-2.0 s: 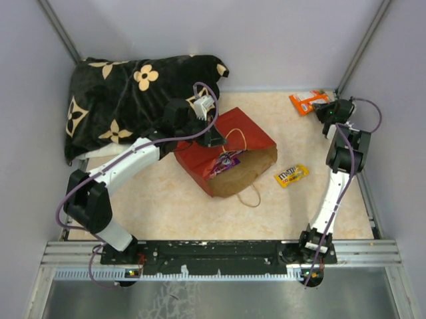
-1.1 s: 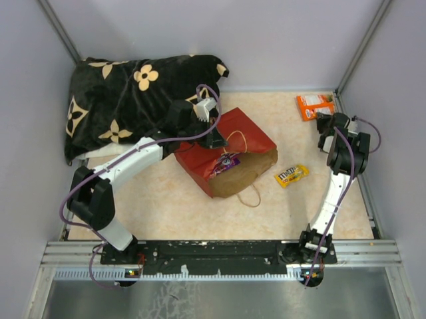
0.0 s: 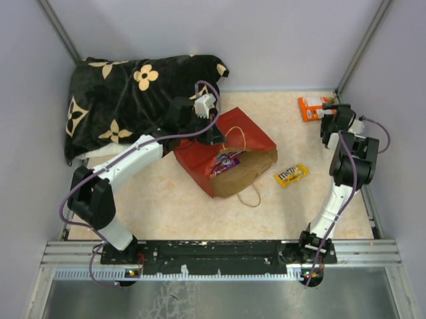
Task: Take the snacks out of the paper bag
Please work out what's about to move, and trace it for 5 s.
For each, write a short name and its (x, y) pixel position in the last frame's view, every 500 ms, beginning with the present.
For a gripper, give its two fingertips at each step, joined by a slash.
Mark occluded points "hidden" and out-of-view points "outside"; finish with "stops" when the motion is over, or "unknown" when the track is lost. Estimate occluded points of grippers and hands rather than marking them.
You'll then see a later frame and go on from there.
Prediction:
robot's left gripper: (226, 140)/(226, 140) (226, 124)/(226, 124) (222, 124)/(226, 125) (234, 113)/(242, 130) (247, 139)/(250, 159) (251, 148)/(251, 148) (244, 140)/(244, 140) (237, 130)/(237, 130) (236, 129)/(236, 129) (236, 129)/(236, 129) (232, 126)/(232, 126)
robot's right gripper: (323, 105)/(322, 124) (309, 116)/(309, 135) (275, 154)/(286, 167) (284, 165)/(298, 177) (285, 167)/(299, 179) (281, 166)/(295, 177) (257, 174)/(265, 184) (243, 162)/(251, 173) (244, 145)/(247, 154) (237, 142)/(238, 142) (233, 159)/(233, 160)

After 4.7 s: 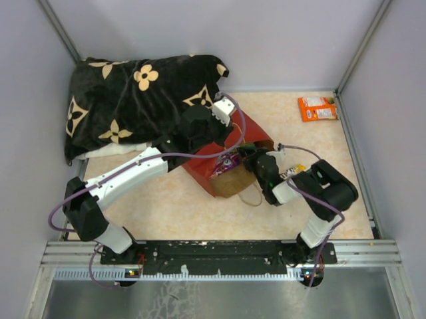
green snack packet: (238, 147) (253, 164) (272, 158) (289, 113) (286, 77) (273, 111) (276, 118) (279, 115) (282, 111) stops
robot's left gripper: (235, 127)/(235, 127) (230, 124)/(230, 124) (227, 123)/(227, 123) (227, 124)/(227, 124) (228, 127)/(228, 127) stops
robot's right gripper: (238, 148)/(238, 149) (243, 165)/(243, 166) (276, 167)/(276, 167) (322, 89)/(322, 90) (288, 69)/(288, 69) (277, 125)/(277, 125) (282, 131)/(282, 131) (286, 120)/(286, 120) (282, 117)/(283, 134) (272, 132)/(280, 146) (256, 144)/(270, 150)

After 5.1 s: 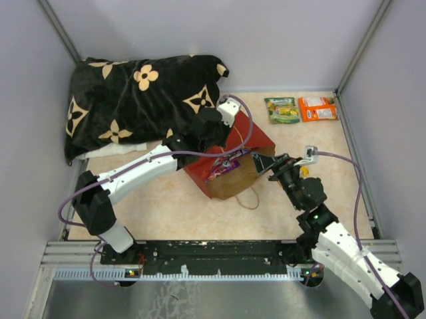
robot's right gripper: (252, 152)/(266, 155) (241, 144)/(257, 144) (245, 149)/(259, 152) (232, 184)/(248, 190) (240, 182)/(250, 191) (241, 183)/(250, 194) (241, 178)/(248, 188) (247, 175)/(254, 186) (232, 181)/(240, 190) (236, 175)/(243, 184) (240, 170)/(245, 178)

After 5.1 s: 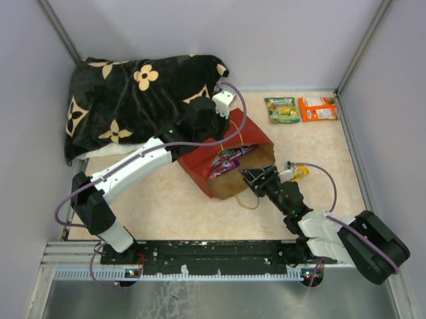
teal snack packet: (218, 156) (218, 156) (218, 156) (220, 159) (224, 169) (235, 178) (251, 178) (281, 150) (302, 136) (319, 127) (328, 119)
robot's right gripper: (241, 169)/(245, 177) (226, 161)/(230, 167) (219, 159)/(224, 164) (221, 161)/(221, 161) (229, 170)/(229, 170) (245, 177)/(245, 177) (259, 177)/(259, 177) (291, 143)/(291, 143) (317, 127)/(317, 127) (336, 132)/(336, 132) (346, 108)/(346, 108)

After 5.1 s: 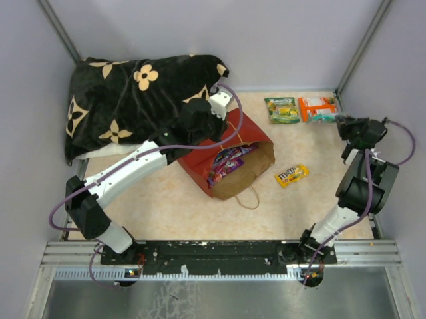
teal snack packet: (326, 118) (318, 134) (321, 137) stops
robot's right gripper: (338, 117)/(338, 117) (327, 142)/(327, 142) (331, 146)/(331, 147) (329, 131)/(331, 151) (302, 127)/(310, 146) (235, 181)/(249, 188) (235, 168)/(244, 176) (236, 142)/(241, 152) (232, 152)/(236, 162) (226, 163)/(230, 170) (227, 170)/(230, 178)

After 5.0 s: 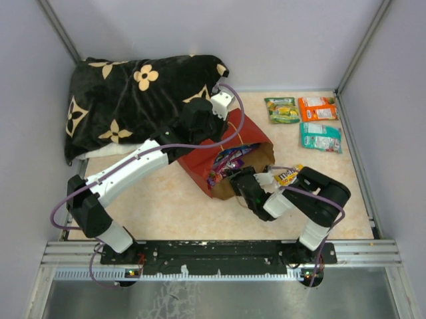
red paper bag: (226, 154) (226, 154) (226, 154) (225, 153) (225, 153) (224, 152) (224, 152) (223, 152) (222, 153) (218, 155) (217, 154)
purple candy packet: (225, 167) (225, 169) (248, 171) (274, 151) (303, 120) (297, 130) (290, 141) (284, 149) stops
blue snack packet: (233, 153) (233, 153) (232, 155) (231, 155) (232, 154) (231, 153) (230, 152) (229, 152) (227, 154) (223, 156) (222, 155)
robot's left gripper: (227, 126)/(227, 126) (227, 126)/(227, 126) (225, 125)/(225, 125) (222, 123)/(222, 123) (221, 122)/(221, 122) (221, 121)/(221, 121) (218, 118)/(218, 118) (217, 122)/(217, 122) (208, 133)/(208, 133) (206, 129)/(206, 129) (205, 128)/(205, 128)
robot's right gripper: (226, 170)/(230, 178) (223, 171)/(224, 171) (242, 177)/(242, 177) (285, 145)/(285, 145) (309, 115)/(309, 115) (294, 142)/(294, 142) (282, 137)/(285, 155) (272, 138)/(280, 151) (204, 187)/(220, 188) (216, 173)/(223, 181) (218, 163)/(221, 170)

